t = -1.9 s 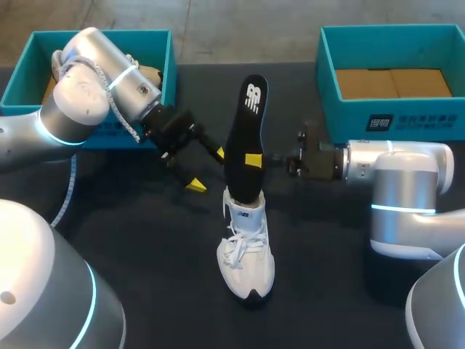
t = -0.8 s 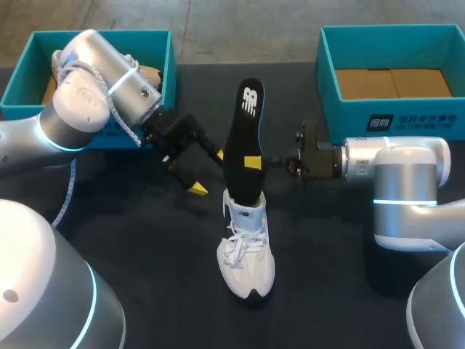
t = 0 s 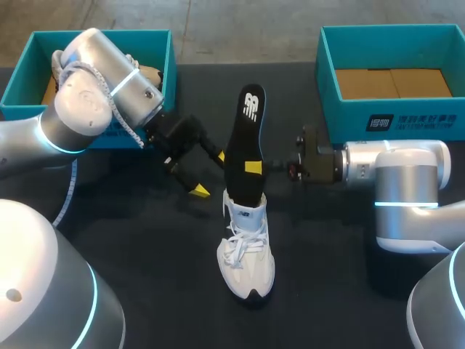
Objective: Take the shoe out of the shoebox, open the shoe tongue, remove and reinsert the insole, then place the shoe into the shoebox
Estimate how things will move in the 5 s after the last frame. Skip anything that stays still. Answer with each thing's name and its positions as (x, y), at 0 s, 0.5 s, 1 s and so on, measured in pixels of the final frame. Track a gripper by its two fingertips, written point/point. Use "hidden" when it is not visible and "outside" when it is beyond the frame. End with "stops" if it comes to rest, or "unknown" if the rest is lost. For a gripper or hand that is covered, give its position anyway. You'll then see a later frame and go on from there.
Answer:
black insole: (246, 151) (246, 154) (246, 157) (245, 161) (244, 165) (245, 170) (244, 175) (242, 175) stops
robot's right gripper: (245, 166)/(245, 166) (246, 170)/(246, 169) (246, 173)/(246, 172) (244, 177)/(244, 176) (244, 182)/(244, 182) (245, 187)/(245, 187) (245, 194)/(245, 194) (243, 195)/(243, 195) (241, 194)/(241, 192) (239, 192)/(239, 188) (240, 188)/(240, 184)

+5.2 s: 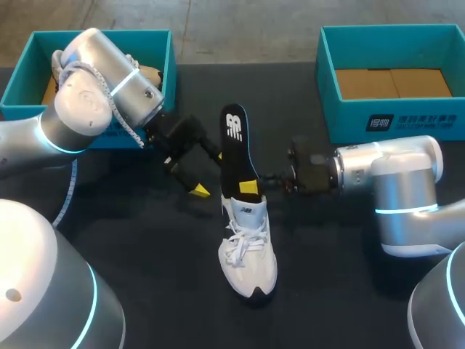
black insole: (240, 172) (241, 172) (241, 172) (240, 171) (243, 179) (243, 187) (243, 190) stops
robot's right gripper: (240, 188)/(240, 184) (238, 185)/(239, 180) (235, 178)/(236, 174) (234, 174)/(234, 174) (239, 182)/(239, 181) (238, 192)/(238, 192) (237, 196)/(237, 196) (235, 195)/(235, 192) (232, 186)/(232, 182) (231, 178)/(231, 174) (231, 173)/(231, 173)

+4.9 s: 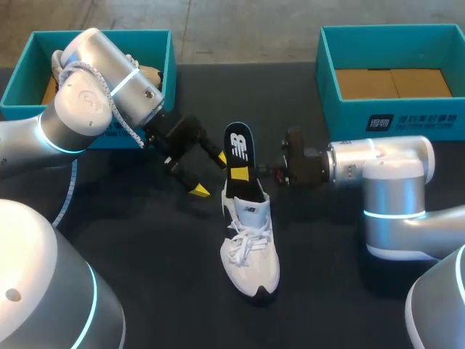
black insole: (246, 190) (246, 196) (247, 201) (248, 207) (248, 209) (248, 211) (248, 217) (250, 221) (254, 219) stops
robot's right gripper: (231, 174)/(231, 173) (232, 179)/(232, 178) (235, 191)/(235, 191) (234, 194)/(234, 192) (234, 184)/(234, 181) (235, 176)/(235, 176) (235, 183)/(235, 183) (237, 193)/(238, 193) (237, 188)/(239, 184) (237, 181)/(238, 177) (239, 177)/(240, 177)

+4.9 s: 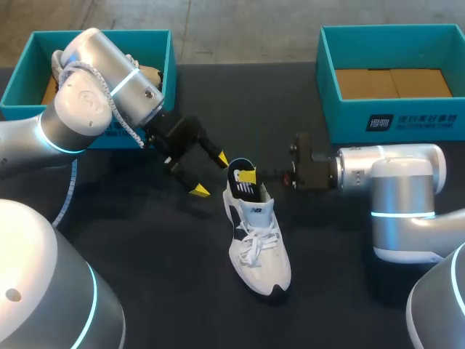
robot's right gripper: (239, 176)/(239, 176) (240, 184)/(240, 184) (240, 188)/(241, 188) (237, 184)/(240, 180) (239, 176)/(240, 176) (240, 187)/(241, 187) (238, 186)/(241, 183) (235, 180)/(241, 171) (238, 169)/(245, 159) (248, 168)/(260, 158) (260, 169)/(270, 163)

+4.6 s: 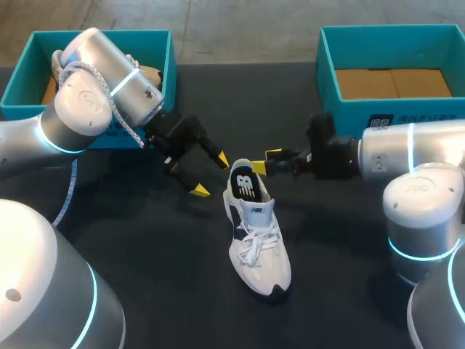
robot's left gripper: (225, 169)/(208, 194) (222, 167)/(205, 192) (208, 159)/(189, 183) (193, 152)/(176, 176) (187, 147)/(169, 171) (185, 143)/(171, 167) (171, 146)/(158, 171) (166, 142)/(148, 167) (157, 137)/(133, 160) stops
robot's right gripper: (252, 167)/(264, 158) (261, 170)/(270, 164) (257, 175)/(268, 169) (258, 177)/(261, 176) (255, 176)/(255, 176) (252, 174)/(252, 174) (248, 180)/(248, 180) (241, 184)/(241, 184) (238, 185)/(238, 185) (243, 191)/(243, 191) (242, 194)/(242, 194)

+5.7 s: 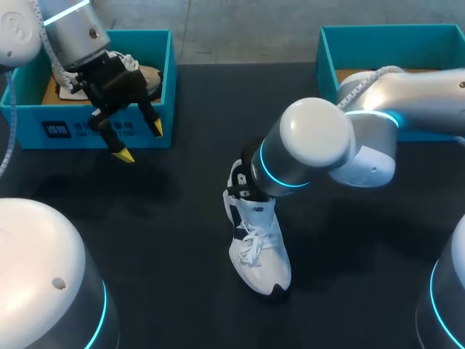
robot's right gripper: (249, 197)/(249, 197) (248, 206)/(248, 206) (251, 218)/(251, 218) (246, 200)/(246, 200) (244, 182)/(244, 182) (245, 176)/(245, 176) (245, 186)/(245, 186) (248, 201)/(248, 201) (250, 215)/(250, 215) (248, 198)/(248, 198) (244, 178)/(244, 178)

